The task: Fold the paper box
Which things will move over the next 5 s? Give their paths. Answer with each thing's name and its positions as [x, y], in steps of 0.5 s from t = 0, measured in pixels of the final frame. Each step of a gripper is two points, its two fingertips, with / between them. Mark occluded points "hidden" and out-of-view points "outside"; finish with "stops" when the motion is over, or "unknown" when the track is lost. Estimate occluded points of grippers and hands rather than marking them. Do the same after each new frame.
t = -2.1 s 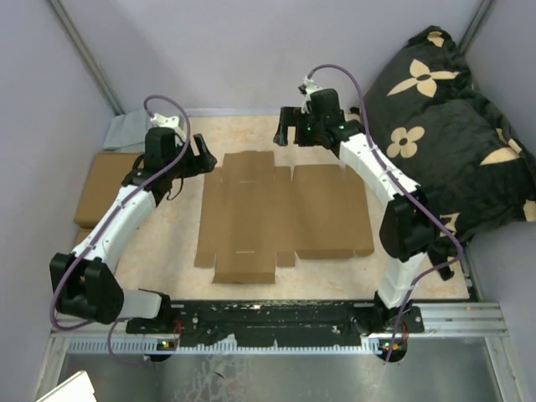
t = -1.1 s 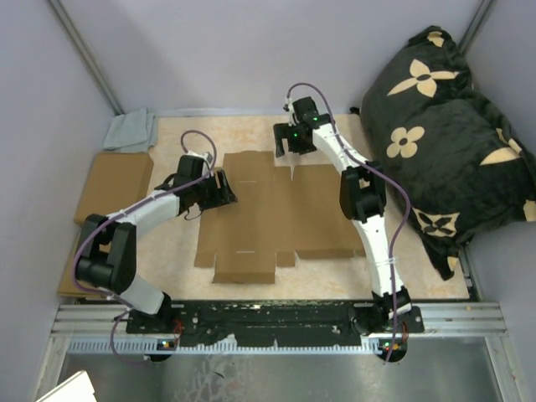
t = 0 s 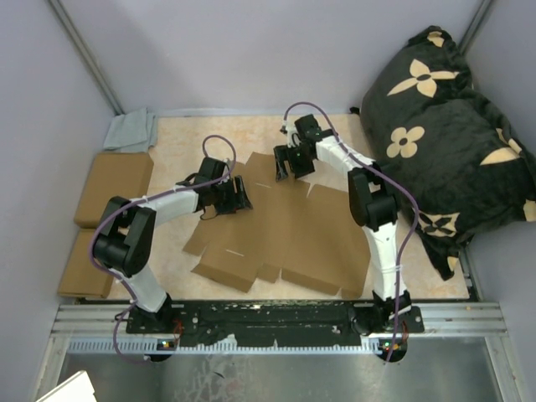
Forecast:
robot's right gripper: [276, 181]/[293, 178] [285, 183]/[304, 179] [290, 185]/[309, 180] [288, 187]/[306, 181] [286, 187]/[303, 181] [286, 190]/[302, 183] [274, 228]/[289, 221] [283, 207]/[299, 202] [294, 178]/[313, 176] [290, 187]/[306, 186] [280, 207]/[296, 204]

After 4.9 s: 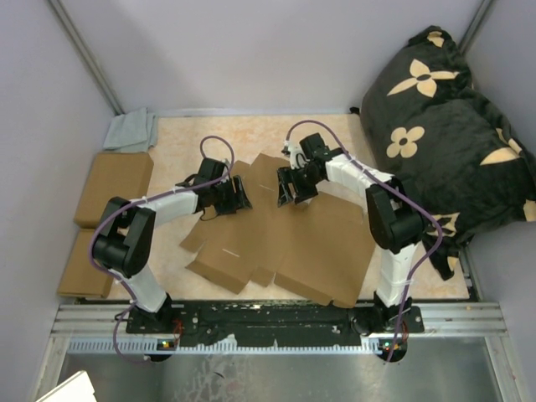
flat brown cardboard box blank: [281, 234] [281, 234] [284, 221] [285, 216] stops
robot's left gripper: [236, 211]/[251, 207] [236, 211]/[251, 207] [236, 211]/[251, 206] [207, 163]/[222, 155] [213, 144]/[227, 137] [217, 156]/[231, 151] [221, 160]/[234, 155] [218, 168]/[231, 163] [209, 170]/[224, 165] [213, 171]/[227, 166] [214, 170]/[226, 165]
robot's right gripper: [280, 204]/[295, 201] [281, 209]/[296, 207] [277, 192]/[293, 191] stops

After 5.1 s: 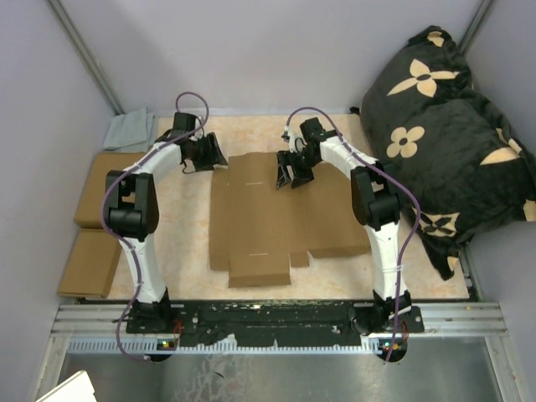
flat brown cardboard box blank: [289, 215] [290, 215] [290, 215] [290, 211] [295, 212] [295, 212] [295, 212] [295, 212] [295, 211] [293, 207] [292, 204]
robot's left gripper: [215, 169]/[227, 164] [224, 185]/[234, 181] [221, 201]/[230, 198] [222, 186]/[231, 183] [217, 170]/[229, 167] [256, 210]/[266, 208] [258, 215]/[266, 213] stops
robot's right gripper: [278, 189]/[292, 188] [278, 189]/[292, 188] [278, 189]/[292, 188] [279, 185]/[293, 185] [291, 191]/[308, 188] [300, 235]/[311, 232] [293, 266]/[293, 266] [285, 280]/[285, 280] [293, 268]/[293, 268] [296, 248]/[296, 248] [298, 240]/[299, 240]

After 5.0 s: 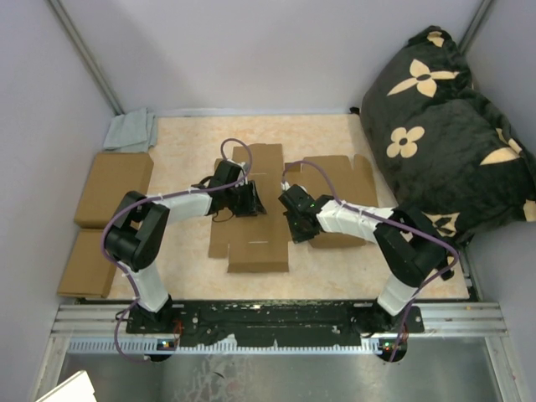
flat brown cardboard box blank: [291, 204] [290, 202] [287, 201] [280, 199] [279, 199] [280, 198] [282, 197] [282, 197] [282, 197] [280, 198] [275, 198]
robot's left gripper: [257, 214]/[265, 212] [256, 213]/[264, 211] [254, 213]/[263, 211] [229, 217]/[242, 215] [208, 255]/[218, 251] [206, 260]/[219, 254] [208, 236]/[222, 231] [212, 223]/[226, 219] [214, 220]/[227, 216] [213, 178]/[229, 173] [211, 135]/[225, 129]
robot's right gripper: [298, 239]/[299, 239] [298, 231]/[298, 231] [291, 225]/[292, 225] [282, 223]/[283, 223] [280, 223]/[280, 223] [280, 223]/[280, 223] [280, 223]/[280, 223] [280, 223]/[280, 223] [280, 223]/[280, 223] [277, 223]/[278, 223] [272, 223]/[272, 223]

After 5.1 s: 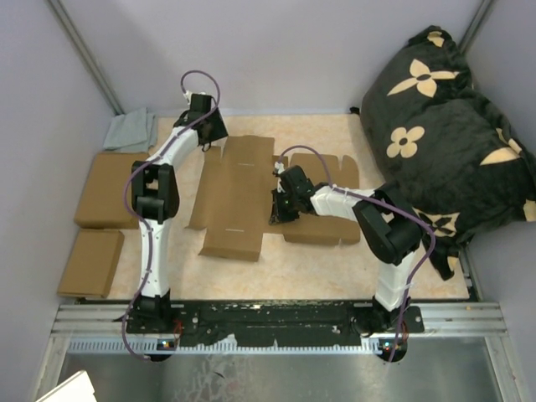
robot's left gripper: [210, 139]/[223, 134] [208, 148]/[220, 144] [210, 169]/[222, 165] [202, 164]/[220, 157] [192, 185]/[211, 179] [192, 197]/[211, 191] [197, 205]/[214, 199] [199, 204]/[209, 201] [195, 192]/[213, 187] [194, 194]/[211, 189] [177, 198]/[194, 189]
robot's right gripper: [271, 223]/[271, 223] [270, 223]/[270, 223] [270, 223]/[270, 223] [277, 222]/[279, 221] [311, 172]/[319, 172] [318, 217]/[322, 217] [316, 217]/[319, 217] [314, 216]/[317, 217] [313, 216]/[317, 216] [276, 211]/[287, 205] [229, 229]/[237, 216]

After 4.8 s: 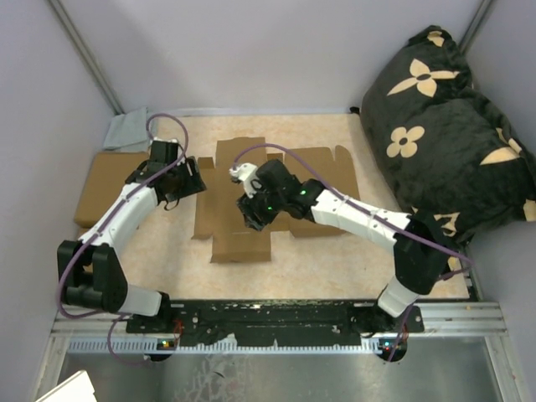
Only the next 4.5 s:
flat brown cardboard box blank: [276, 196] [276, 196] [276, 196] [277, 200] [286, 210] [291, 214] [287, 216] [282, 214] [281, 207] [278, 189]
robot's left gripper: [186, 194]/[204, 188] [174, 205]/[188, 194] [173, 208]/[186, 196] [173, 209]/[186, 197] [178, 203]/[190, 192] [200, 189]/[212, 183] [212, 185]/[223, 181] [221, 178]/[221, 178] [221, 167]/[221, 167] [242, 145]/[242, 145]
robot's right gripper: [246, 224]/[255, 212] [210, 230]/[216, 217] [195, 246]/[199, 233] [196, 242]/[199, 236] [211, 226]/[211, 225] [209, 213]/[209, 213] [209, 216]/[210, 216] [215, 220]/[218, 214] [281, 165]/[293, 162] [298, 171]/[311, 171]

